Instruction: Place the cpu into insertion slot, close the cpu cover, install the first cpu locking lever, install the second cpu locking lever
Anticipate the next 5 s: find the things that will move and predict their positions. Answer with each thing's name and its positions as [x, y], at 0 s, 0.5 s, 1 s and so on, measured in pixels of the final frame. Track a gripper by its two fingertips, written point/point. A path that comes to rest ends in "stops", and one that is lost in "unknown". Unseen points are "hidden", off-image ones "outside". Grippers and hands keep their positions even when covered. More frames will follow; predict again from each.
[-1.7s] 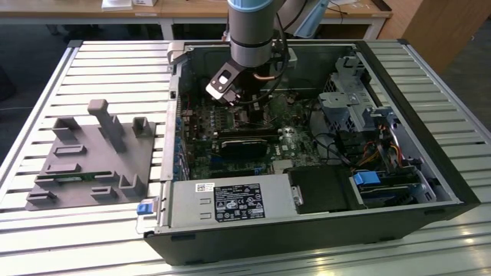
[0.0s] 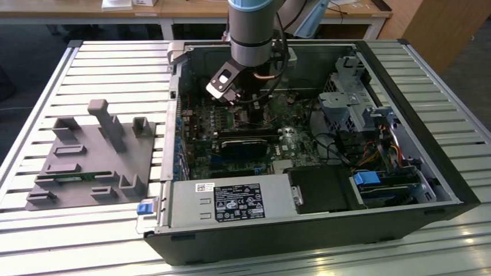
gripper: [252, 129]/[248, 113] [252, 129]/[248, 113] [252, 129]/[248, 113] [252, 128]/[248, 112] [252, 126]/[248, 110] [252, 125]/[249, 113] [251, 122]/[249, 116] stops

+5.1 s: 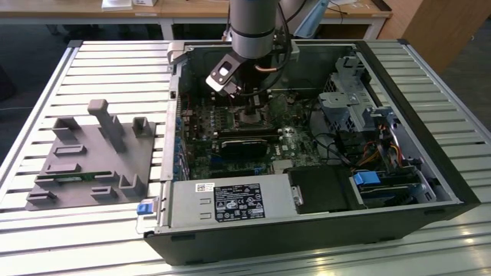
gripper: [250, 118]/[250, 117] [250, 117]/[250, 117] [250, 116]/[250, 116] [251, 115]/[251, 114] [251, 114]/[251, 114] [251, 114]/[251, 113] [252, 107]/[252, 106] [252, 106]/[252, 105] [252, 107]/[252, 107] stops

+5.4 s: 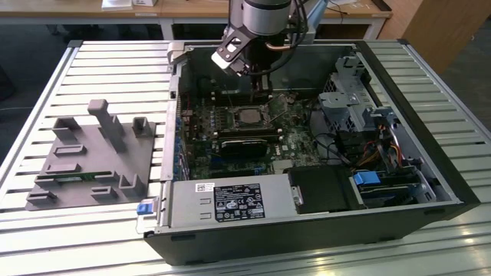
gripper: [257, 106]/[257, 106] [258, 105]/[258, 105] [264, 105]/[264, 104] [268, 104]/[268, 104] [268, 104]/[268, 104] [271, 105]/[271, 104] [272, 104]/[272, 104] [274, 104]/[274, 104] stops

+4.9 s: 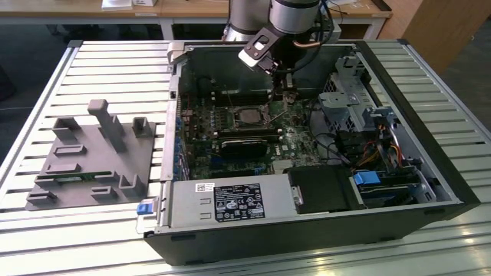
gripper: [276, 104]/[276, 104] [277, 104]/[277, 104] [278, 104]/[278, 104] [279, 104]/[279, 104] [281, 104]/[281, 104] [283, 104]/[283, 104] [285, 104]/[285, 103] stops

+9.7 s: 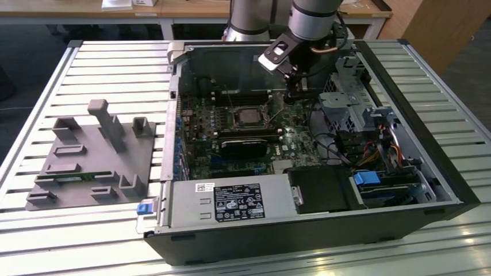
gripper: [288, 106]/[288, 106] [288, 106]/[288, 106] [287, 106]/[287, 106] [287, 106]/[286, 106] [285, 106]/[285, 106] [284, 106]/[284, 106] [284, 106]/[284, 106] [282, 106]/[282, 106] [280, 106]/[280, 106] [278, 106]/[278, 106] [276, 107]/[276, 106]

